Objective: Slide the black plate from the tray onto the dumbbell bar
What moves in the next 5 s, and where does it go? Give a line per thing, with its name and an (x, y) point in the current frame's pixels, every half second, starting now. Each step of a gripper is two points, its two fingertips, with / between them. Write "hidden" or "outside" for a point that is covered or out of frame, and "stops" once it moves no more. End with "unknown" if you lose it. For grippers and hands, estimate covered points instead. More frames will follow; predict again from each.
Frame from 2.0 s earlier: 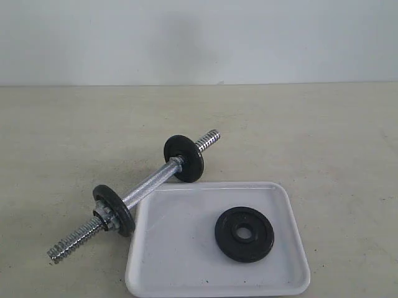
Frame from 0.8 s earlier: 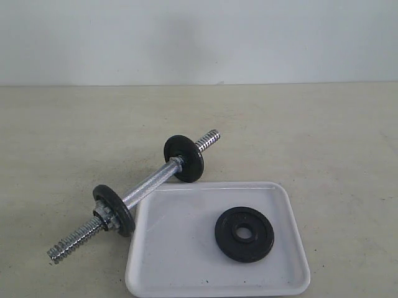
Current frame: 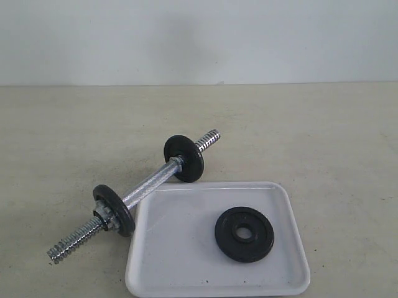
robot's left gripper: outside outside outside outside outside outside outside (147, 109)/(184, 128) (170, 135)/(201, 175) (136, 148)/(165, 189) (145, 147)/(172, 188)
robot's right gripper: outside outside outside outside outside outside outside (294, 13)/(294, 13) (287, 54)/(287, 54) (276, 69)/(276, 69) (270, 83)/(270, 83)

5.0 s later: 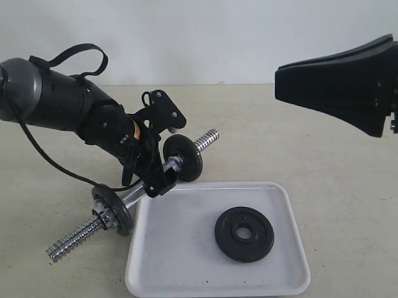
chrome dumbbell bar with plates: (142, 188) (140, 186) (123, 173) (113, 164) (108, 160) (107, 159) (107, 159) (105, 161) (103, 163) (100, 163) (98, 162)
robot's left gripper: (145, 147)/(172, 188) (145, 142)/(172, 182) (135, 141)/(163, 180) (137, 141)/(166, 177) (126, 139)/(156, 172) (127, 142)/(158, 175) (125, 144)/(156, 176) (126, 163)/(133, 172) (126, 163)/(133, 173) (106, 169)/(114, 178) (108, 146)/(117, 156)
robot's right gripper: (270, 83)/(270, 83) (268, 85)/(268, 85) (268, 86)/(268, 86) (272, 104)/(272, 104) (275, 100)/(275, 100) (276, 99)/(276, 99) (276, 99)/(276, 99) (276, 99)/(276, 99) (277, 100)/(277, 100) (283, 102)/(283, 102) (282, 107)/(284, 105)

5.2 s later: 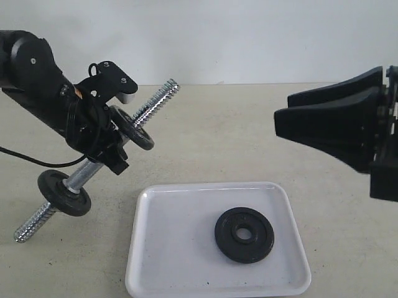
chrome dumbbell bar with plates: (97, 161) (116, 162) (121, 163) (119, 166) (118, 169) (118, 170) (116, 171) stops
robot's left gripper: (117, 149)/(125, 158) (141, 147)/(148, 156) (141, 150)/(148, 160) (141, 157)/(147, 167) (140, 158)/(146, 167) (139, 159)/(145, 168) (139, 160)/(144, 170) stops
robot's right gripper: (266, 125)/(281, 108) (189, 166)/(240, 109) (187, 129)/(243, 92) (185, 152)/(243, 145) (310, 136)/(346, 80) (273, 219)/(319, 179) (239, 226)/(286, 193) (227, 238)/(277, 211) (225, 260)/(275, 232) (215, 244)/(267, 224) (209, 251)/(262, 229)

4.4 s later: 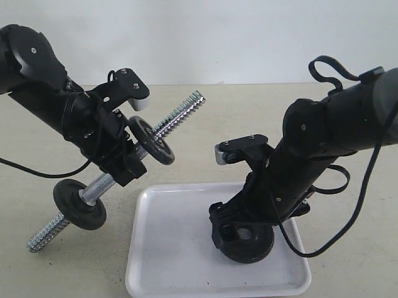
black weight plate: (244, 235) (246, 235) (248, 235) (251, 234) (252, 233) (252, 233) (253, 233) (254, 233) (255, 193) (258, 164) (262, 160)
chrome dumbbell bar with plates: (116, 173) (116, 173) (116, 173) (115, 173) (115, 173) (115, 173) (115, 173) (115, 173) (113, 174) (101, 171) (83, 166)
robot's left gripper: (138, 161)/(144, 171) (138, 161)/(144, 171) (138, 161)/(144, 171) (138, 162)/(143, 172) (138, 162)/(143, 172) (138, 162)/(143, 172) (138, 162)/(143, 172) (138, 162)/(143, 172) (135, 164)/(141, 174) (121, 158)/(128, 167) (108, 155)/(114, 163)
robot's right gripper: (215, 244)/(268, 224) (210, 250)/(264, 229) (217, 249)/(269, 224) (228, 257)/(282, 231) (229, 258)/(282, 231) (229, 257)/(282, 232) (233, 256)/(280, 235) (233, 255)/(280, 234) (228, 215)/(271, 188) (252, 168)/(295, 134) (232, 172)/(274, 154)

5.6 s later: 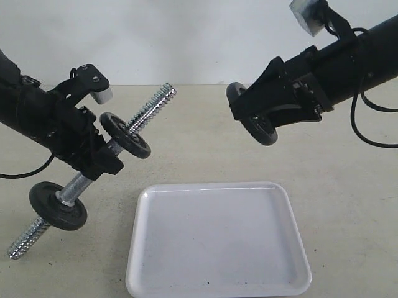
black weight plate: (251, 114) (244, 104) (238, 94) (236, 92) (233, 96) (229, 103) (230, 105) (229, 102) (226, 94) (222, 86) (219, 77)
chrome dumbbell bar with plates: (91, 171) (103, 177) (115, 182) (129, 188) (136, 190) (140, 190) (139, 189) (139, 186) (139, 180) (141, 173) (143, 165)
robot's left gripper: (115, 157)/(121, 166) (123, 165)/(129, 173) (137, 168)/(142, 178) (156, 176)/(160, 187) (166, 177)/(170, 189) (166, 179)/(170, 191) (164, 177)/(168, 189) (163, 173)/(168, 185) (166, 164)/(171, 175) (165, 161)/(170, 172) (165, 149)/(172, 159)
robot's right gripper: (231, 112)/(257, 123) (221, 83)/(245, 104) (218, 84)/(241, 107) (218, 84)/(241, 107) (213, 87)/(237, 110) (210, 95)/(236, 116) (210, 100)/(236, 119) (210, 97)/(236, 116) (204, 90)/(231, 107) (202, 87)/(230, 104) (197, 73)/(227, 93)

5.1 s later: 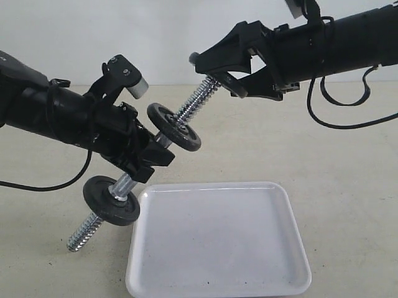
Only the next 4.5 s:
black weight plate: (218, 75) (218, 73) (218, 71) (212, 76) (210, 78) (173, 122) (169, 119) (157, 113) (152, 130) (160, 144)
chrome dumbbell bar with plates: (144, 163) (144, 162) (144, 162) (143, 161) (141, 162) (134, 165) (130, 162) (121, 156) (115, 177) (119, 183)
robot's left gripper: (165, 147)/(172, 157) (165, 146)/(173, 155) (165, 145)/(173, 154) (165, 145)/(172, 154) (163, 144)/(171, 153) (158, 145)/(166, 154) (155, 144)/(163, 153) (141, 135)/(150, 143) (137, 150)/(147, 156) (140, 172)/(151, 176)
robot's right gripper: (196, 67)/(226, 89) (196, 65)/(226, 87) (196, 64)/(226, 85) (192, 61)/(226, 87) (192, 59)/(227, 86) (180, 57)/(206, 92) (192, 105)/(224, 120) (196, 128)/(226, 142) (193, 135)/(221, 151) (189, 136)/(217, 152)

